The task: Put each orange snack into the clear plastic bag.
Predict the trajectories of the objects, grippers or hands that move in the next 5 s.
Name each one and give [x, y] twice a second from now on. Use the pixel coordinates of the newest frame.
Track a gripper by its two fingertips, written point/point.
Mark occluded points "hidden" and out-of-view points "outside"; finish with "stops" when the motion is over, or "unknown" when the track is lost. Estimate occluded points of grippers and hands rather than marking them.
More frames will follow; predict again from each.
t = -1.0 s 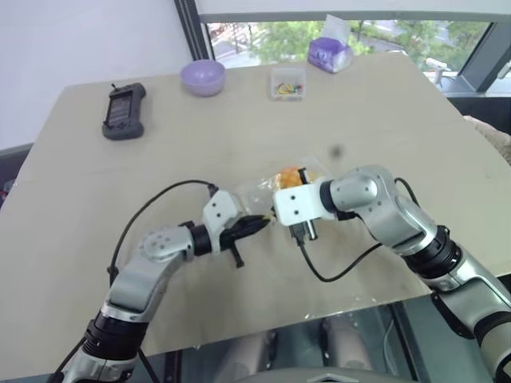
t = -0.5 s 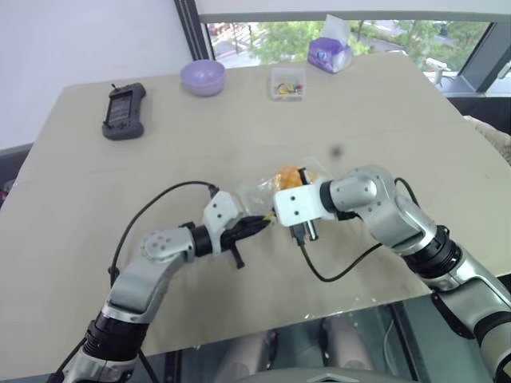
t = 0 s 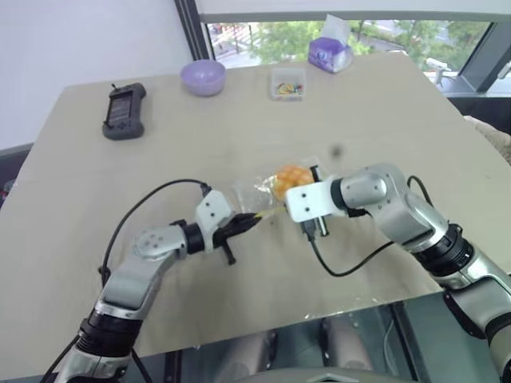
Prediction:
clear plastic bag with yellow zipper: [281, 188] [282, 186] [282, 183] [283, 182] [283, 184] [282, 185] [279, 187] [279, 188] [279, 188] [271, 138] [283, 155]
round orange lattice bun: [292, 183] [291, 182] [289, 180] [289, 180] [290, 180] [289, 181] [287, 182] [287, 182] [287, 183] [278, 147] [291, 153]
yellow-orange snack: hidden hidden hidden [305, 184] [305, 184] [304, 184] [302, 184] [302, 184] [302, 184] [298, 144] [304, 157]
left gripper: [262, 215]/[262, 218] [256, 211]/[256, 214] [250, 207]/[250, 210] [247, 206]/[248, 210] [249, 213]/[250, 216] [250, 219]/[250, 221] [249, 223]/[250, 226] [249, 223]/[250, 226] [249, 223]/[250, 226] [229, 122]/[231, 125] [240, 156]/[241, 160]
right gripper: [287, 205]/[288, 209] [308, 200]/[308, 204] [328, 195]/[328, 198] [343, 189]/[343, 194] [346, 181]/[345, 193] [342, 182]/[340, 195] [335, 184]/[333, 197] [329, 191]/[326, 201] [326, 199]/[326, 202] [323, 109]/[322, 113] [331, 139]/[331, 142]

